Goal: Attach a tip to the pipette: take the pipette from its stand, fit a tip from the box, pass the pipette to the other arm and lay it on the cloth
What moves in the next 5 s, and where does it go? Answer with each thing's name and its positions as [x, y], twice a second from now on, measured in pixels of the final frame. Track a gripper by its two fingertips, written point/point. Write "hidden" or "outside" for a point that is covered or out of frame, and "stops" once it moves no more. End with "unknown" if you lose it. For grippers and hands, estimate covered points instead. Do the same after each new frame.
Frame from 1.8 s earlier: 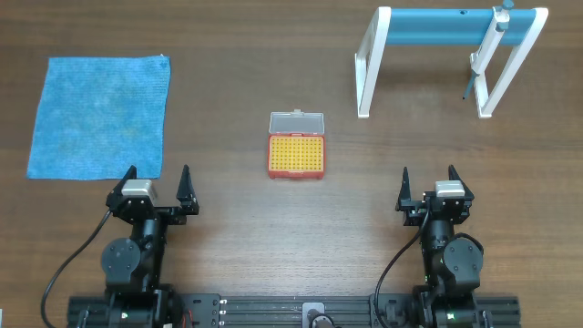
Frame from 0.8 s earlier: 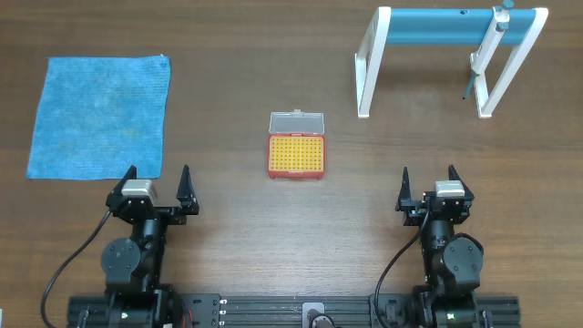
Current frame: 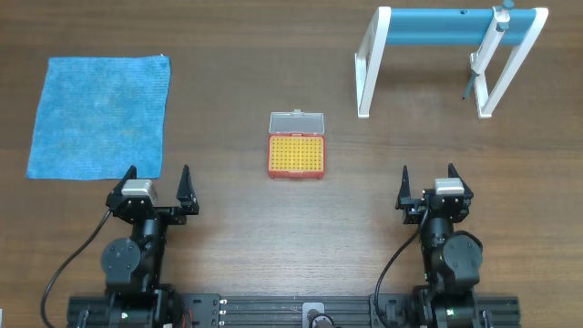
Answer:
robot's right gripper: [406, 168]/[446, 167] [411, 132]/[452, 130] [499, 106]/[546, 108] [474, 79]/[513, 71] [465, 69]/[502, 66] [465, 66]/[501, 65] [463, 52]/[499, 49] [471, 51]/[493, 49] [474, 50]/[489, 49] stops

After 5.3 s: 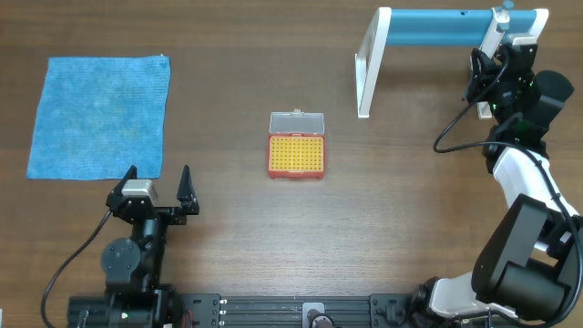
white and blue pipette: [488, 47] [471, 43] [454, 40] [416, 50] [324, 96] [296, 108] [287, 112] stops
robot's right gripper: [478, 51]/[485, 51] [484, 46]/[491, 45] [511, 21]/[519, 19] [376, 64]/[381, 58] [307, 108]/[309, 102] [289, 116]/[292, 111] [281, 121]/[284, 116] stops

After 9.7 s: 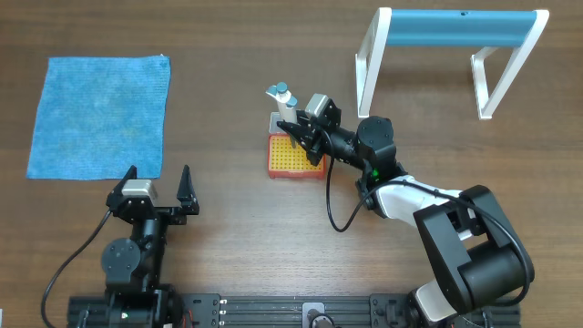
white and blue pipette: [286, 109] [284, 108] [286, 107] [298, 93] [309, 70] [317, 61] [322, 56] [323, 57] [314, 77] [287, 113] [276, 120]
yellow pipette tip: [294, 149] [294, 149] [293, 146] [294, 129] [297, 125] [295, 131] [292, 136] [291, 138] [294, 157] [288, 198] [282, 203]
robot's left gripper: [138, 163]/[187, 163] [138, 163]/[187, 163] [138, 163]/[187, 163] [138, 163]/[187, 163] [138, 163]/[187, 163] [138, 163]/[187, 163] [155, 152]/[202, 166] [201, 164]/[229, 199] [223, 106]/[234, 138] [281, 77]/[274, 133] [290, 84]/[282, 138]
robot's right gripper: [282, 119]/[285, 115] [281, 118]/[283, 113] [282, 115]/[285, 110] [290, 99]/[294, 94] [296, 79]/[299, 73] [300, 85]/[302, 80] [308, 70]/[310, 66] [306, 74]/[308, 69] [300, 95]/[301, 89] [278, 132]/[277, 128] [267, 139]/[267, 135]

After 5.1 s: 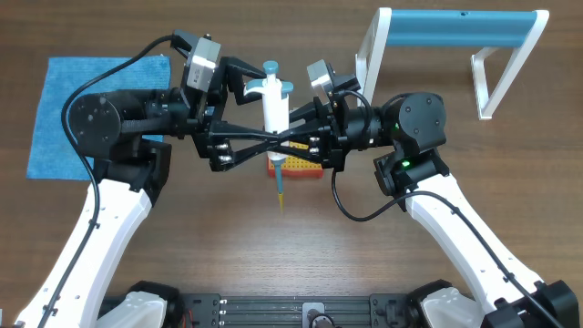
white and blue pipette: [275, 120] [267, 122] [268, 117] [268, 114] [268, 117] [237, 98] [201, 67] [162, 60] [122, 97] [86, 85] [86, 95]
yellow pipette tip: [281, 202] [271, 197] [267, 187] [265, 190] [264, 197] [245, 184] [229, 162] [201, 159] [147, 200] [102, 169] hidden
robot's left gripper: [290, 83]/[282, 137] [287, 85]/[284, 114] [288, 87]/[285, 109] [287, 92]/[286, 103] [287, 92]/[286, 102] [250, 67]/[251, 76] [201, 22]/[203, 25] [149, 14]/[157, 12] [117, 57]/[127, 54] [81, 65]/[89, 61] [86, 83]/[94, 82]
robot's right gripper: [267, 139]/[266, 134] [260, 140]/[259, 135] [259, 135]/[259, 129] [258, 132]/[258, 127] [260, 155]/[256, 110] [334, 124]/[334, 81] [415, 94]/[427, 57] [456, 60]/[486, 61] [393, 66]/[437, 65] [386, 95]/[429, 95] [385, 96]/[428, 95]

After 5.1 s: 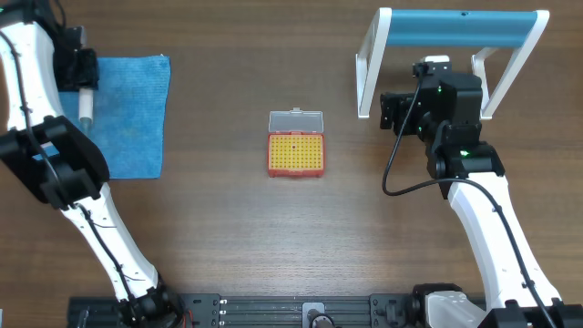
white and blue pipette: [87, 97] [118, 87] [124, 91] [133, 96] [143, 99] stops
robot's left gripper: [89, 80]/[98, 78] [123, 60]/[131, 60] [130, 66]/[138, 66] [130, 67]/[150, 67] [127, 71]/[159, 71] [122, 43]/[163, 45] [53, 35]/[122, 48] outside/[92, 105] outside/[95, 146] [94, 137]/[162, 149] [128, 149]/[183, 158]
robot's right gripper: [383, 96]/[425, 95] [367, 100]/[409, 96] stops

